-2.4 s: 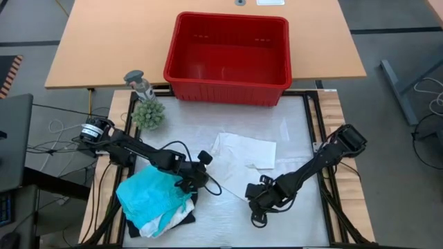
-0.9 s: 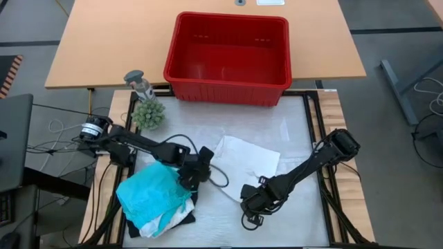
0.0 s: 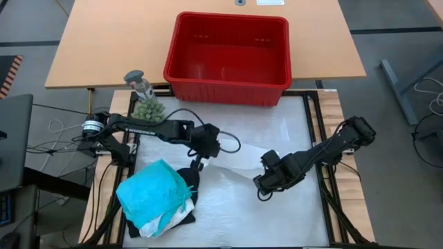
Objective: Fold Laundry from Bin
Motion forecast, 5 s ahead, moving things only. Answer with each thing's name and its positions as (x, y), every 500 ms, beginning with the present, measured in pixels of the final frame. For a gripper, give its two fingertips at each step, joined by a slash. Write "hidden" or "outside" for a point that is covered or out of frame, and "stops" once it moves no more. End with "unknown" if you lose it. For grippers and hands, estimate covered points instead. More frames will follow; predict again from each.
white garment with small logo: (239, 160) (244, 155) (247, 149) (249, 145) (251, 144) (251, 143) (252, 143) (253, 143) (253, 143) (251, 144) (239, 151)
robot's left gripper: (216, 155)/(216, 155) (223, 149)/(223, 149) (223, 142)/(223, 142) (227, 134)/(227, 134) (229, 129)/(229, 130) (230, 123)/(230, 126) (227, 126)/(227, 130) (202, 108)/(201, 113) (193, 112)/(192, 117) (191, 115)/(190, 120) (188, 122)/(188, 126)
robot's right gripper: (271, 173)/(271, 173) (276, 163)/(277, 163) (285, 155)/(285, 155) (285, 149)/(285, 149) (284, 145)/(286, 144) (281, 143)/(287, 141) (245, 146)/(249, 140) (223, 148)/(228, 138) (222, 149)/(226, 138) (223, 144)/(224, 144) (207, 148)/(208, 147)

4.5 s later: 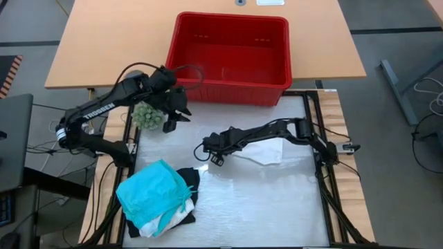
white garment with small logo: (251, 144) (239, 151) (236, 162) (235, 173) (239, 181) (238, 185) (238, 189) (238, 191) (237, 192) (237, 190) (239, 185)
robot's left gripper: (191, 115)/(190, 120) (188, 122)/(188, 126) (191, 121)/(190, 124) (207, 128)/(205, 131) (220, 170)/(220, 170) (231, 182)/(231, 182) (226, 192)/(226, 192) (232, 191)/(232, 191) (228, 192)/(228, 192) (224, 191)/(224, 191) (223, 191)/(223, 191)
robot's right gripper: (223, 144)/(224, 144) (207, 148)/(208, 147) (213, 165)/(214, 165) (218, 179)/(219, 179) (222, 200)/(222, 199) (222, 207)/(223, 206) (221, 209)/(222, 208) (221, 213)/(221, 212) (220, 213)/(220, 213) (235, 209)/(236, 209) (252, 187)/(253, 186)

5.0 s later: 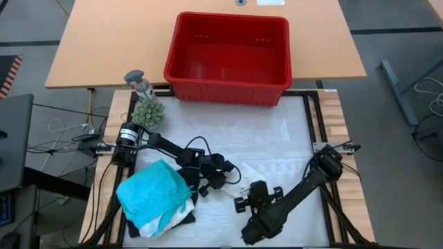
white garment with small logo: (239, 185) (239, 183) (239, 181) (238, 176) (237, 172) (237, 170) stops
robot's left gripper: (223, 191)/(223, 191) (221, 194)/(221, 194) (225, 181)/(223, 183) (222, 165)/(221, 168) (217, 166)/(216, 169) (215, 169)/(214, 172) (207, 165)/(205, 168) (194, 153)/(193, 156) (189, 146)/(187, 149) (189, 142)/(189, 145) (190, 141)/(189, 144)
robot's right gripper: (252, 187)/(253, 186) (255, 185)/(256, 185) (251, 183)/(252, 183) (248, 173)/(249, 173) (252, 168)/(255, 167) (248, 161)/(255, 159) (234, 149)/(243, 139) (231, 163)/(232, 151) (233, 162)/(233, 151) (233, 162)/(233, 153) (231, 162)/(231, 156)

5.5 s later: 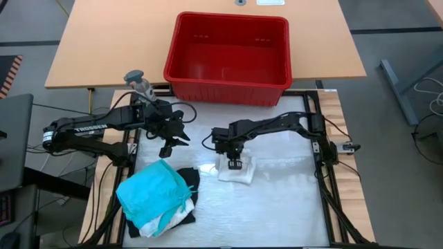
white garment with small logo: (236, 167) (229, 159) (224, 154) stops
robot's left gripper: (189, 141)/(188, 145) (189, 141)/(188, 145) (189, 141)/(188, 145) (196, 133)/(196, 137) (203, 125)/(203, 128) (203, 122)/(203, 125) (206, 124)/(207, 126) (206, 123)/(206, 127) (204, 136)/(206, 144) (206, 139)/(211, 147) (202, 139)/(210, 146)
robot's right gripper: (230, 158)/(230, 158) (221, 152)/(221, 151) (217, 143)/(217, 141) (214, 125)/(217, 117) (225, 135)/(228, 130) (229, 150)/(229, 150) (226, 157)/(227, 156) (223, 150)/(224, 148) (240, 136)/(242, 132) (244, 139)/(247, 136) (244, 141)/(247, 138)

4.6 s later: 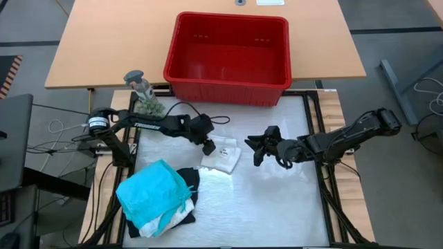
white garment with small logo: (221, 154) (221, 154) (221, 154) (221, 155) (222, 156) (222, 153) (222, 149) (221, 148) (220, 147) (211, 141) (197, 136)
robot's left gripper: (209, 139)/(215, 146) (202, 140)/(209, 147) (205, 143)/(213, 150) (206, 149)/(212, 154) (213, 154)/(213, 154) (214, 143)/(214, 143) (212, 141)/(212, 141) (211, 141)/(211, 141) (213, 142)/(213, 142) (211, 145)/(211, 145) (196, 138)/(196, 138)
robot's right gripper: (244, 140)/(247, 137) (244, 141)/(247, 138) (244, 141)/(247, 138) (244, 143)/(246, 140) (244, 143)/(246, 140) (254, 153)/(257, 152) (231, 160)/(238, 163) (227, 152)/(234, 156) (231, 149)/(233, 150) (221, 145)/(221, 145) (202, 140)/(202, 139)

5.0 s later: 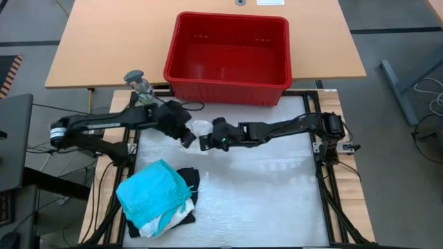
white garment with small logo: (197, 136) (174, 145) (161, 167) (154, 180) (149, 187) (147, 188) (145, 189) (145, 189) (145, 189) (146, 189) (149, 187)
robot's left gripper: (196, 138)/(196, 138) (176, 138)/(176, 138) (160, 154)/(160, 154) (147, 174)/(147, 174) (137, 185)/(137, 185) (134, 188)/(134, 188) (127, 185)/(130, 189) (132, 180)/(134, 184) (149, 184)/(149, 188) (148, 192)/(148, 192) (152, 191)/(152, 191)
robot's right gripper: (202, 140)/(202, 139) (180, 147)/(181, 147) (166, 169)/(166, 169) (164, 179)/(164, 178) (161, 188)/(162, 188) (161, 192)/(165, 187) (163, 185)/(169, 179) (165, 178)/(170, 171) (158, 189)/(159, 182) (154, 197)/(154, 196) (161, 197)/(161, 197)

